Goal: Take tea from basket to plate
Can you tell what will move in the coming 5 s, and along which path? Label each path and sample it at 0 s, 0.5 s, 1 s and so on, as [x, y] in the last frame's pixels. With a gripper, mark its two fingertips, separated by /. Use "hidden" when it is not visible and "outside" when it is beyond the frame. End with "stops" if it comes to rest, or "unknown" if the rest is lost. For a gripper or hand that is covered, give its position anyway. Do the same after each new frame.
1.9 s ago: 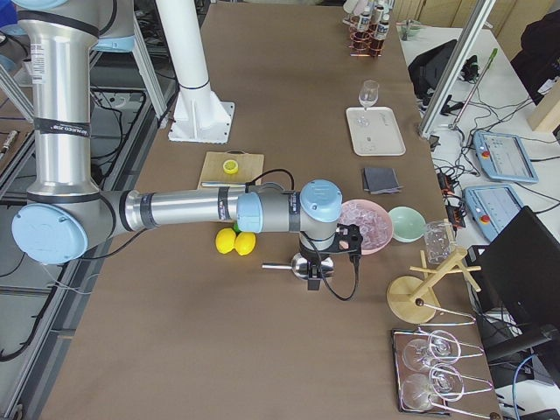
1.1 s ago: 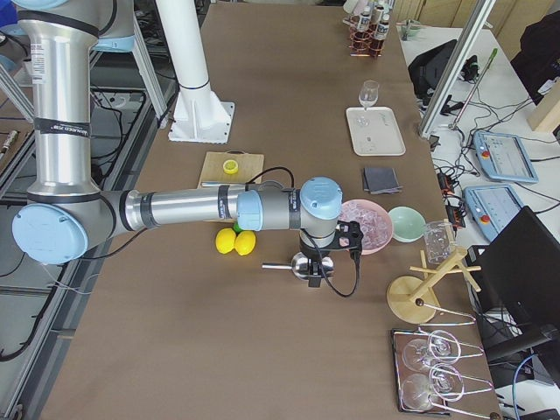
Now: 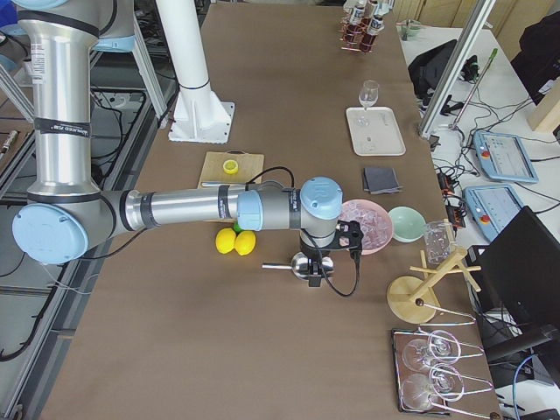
copper wire basket: [361, 26] [336, 24] [314, 24] [309, 45] [305, 65] [301, 80] [297, 88] [293, 97] [286, 103] [281, 107] [279, 108]
tea bottle with white cap: [371, 31] [348, 29] [327, 29] [323, 50] [320, 70] [316, 86] [310, 96] [305, 106] [297, 115] [289, 118] [283, 119]
tea bottle with white cap: [354, 22] [329, 18] [306, 17] [301, 40] [297, 63] [293, 79] [289, 85] [285, 92] [276, 100] [272, 103] [271, 102]
tea bottle with white cap: [367, 19] [342, 15] [320, 14] [316, 33] [311, 52] [308, 67] [308, 75] [307, 83] [298, 91] stops
robot's left gripper: outside outside outside [310, 1]/[315, 2] [298, 26]/[303, 27] [290, 40]/[295, 41] [291, 56]/[296, 57] [291, 57]/[296, 58] [287, 61]/[292, 63] [281, 68]/[286, 70] [280, 68]/[285, 69]

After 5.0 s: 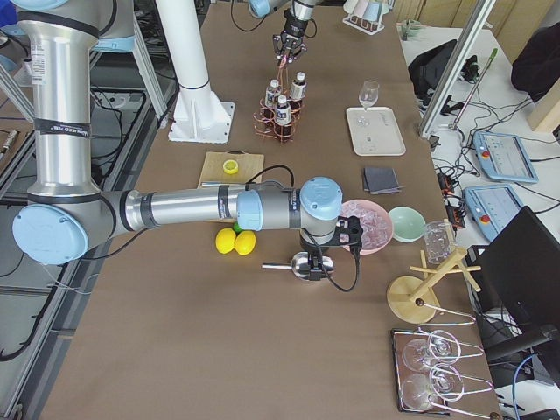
robot's right gripper: [313, 243]/[314, 273] [314, 198]/[322, 226] [316, 160]/[332, 182] [304, 130]/[321, 147] [287, 107]/[305, 121] [288, 102]/[308, 110] [276, 96]/[295, 102] [274, 95]/[293, 102] [276, 96]/[295, 103] stops

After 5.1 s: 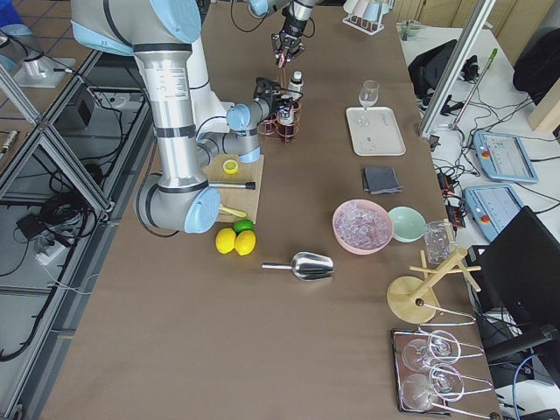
copper wire basket: [280, 108] [281, 108] [281, 108] [281, 108] [281, 108] [281, 107] [281, 105] [283, 96] [285, 87] [308, 64] [334, 40]
tea bottle with white cap: [285, 119] [288, 120] [288, 111] [289, 102] [298, 99] [308, 97] [327, 110] [351, 114] [376, 116] [379, 120] [378, 123]
tea bottle with white cap: [271, 103] [271, 103] [271, 103] [271, 103] [271, 103] [271, 103] hidden hidden [277, 83] [301, 60] [327, 34]
tea bottle with white cap: [295, 94] [295, 94] [295, 94] [295, 94] [295, 94] [295, 94] hidden hidden [297, 73] [319, 53] [344, 30]
robot's left gripper: [278, 66]/[283, 68] [278, 66]/[283, 68] [278, 66]/[283, 68] [278, 66]/[283, 68] [278, 67]/[283, 68] [278, 67]/[283, 68] [278, 66]/[283, 68] [275, 50]/[281, 52] [282, 39]/[287, 41] [311, 15]/[316, 16] outside
robot's right gripper: [282, 96]/[292, 100] [286, 98]/[293, 101] [288, 93]/[295, 95] [287, 80]/[294, 83] [291, 68]/[298, 71] [307, 71]/[314, 74] [327, 85]/[334, 88] [353, 89]/[360, 92] [382, 91]/[388, 95] [397, 96]/[403, 101] [388, 102]/[393, 107]

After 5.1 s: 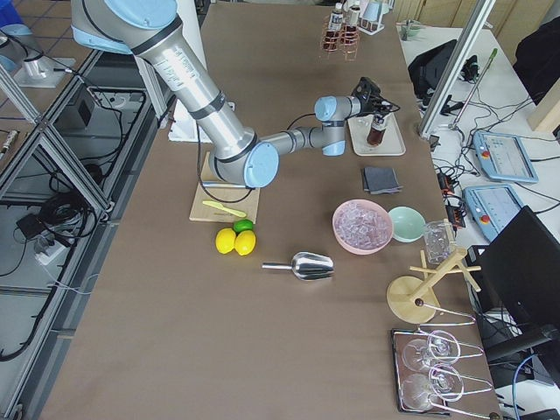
copper wire basket: [340, 33] [348, 35] [355, 36] stops
tea bottle with white cap: [333, 27] [340, 30] [347, 34] stops
tea bottle with white cap: [351, 24] [355, 27] [360, 29] stops
robot's right gripper: [386, 103]/[391, 108] [381, 103]/[386, 108] [376, 101]/[386, 111] [368, 98]/[382, 111] [354, 104]/[369, 117] [336, 113]/[351, 126] [317, 132]/[331, 146] [317, 162]/[329, 180] [308, 212]/[313, 235] [292, 253]/[288, 280] [288, 266]/[281, 294]

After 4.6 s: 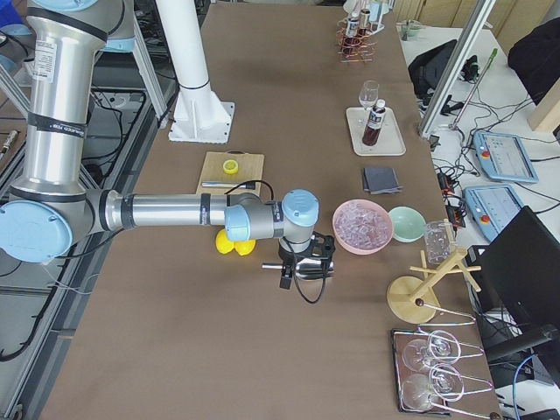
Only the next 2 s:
robot's right gripper: [291, 258]/[286, 285] [288, 267]/[280, 295] stops

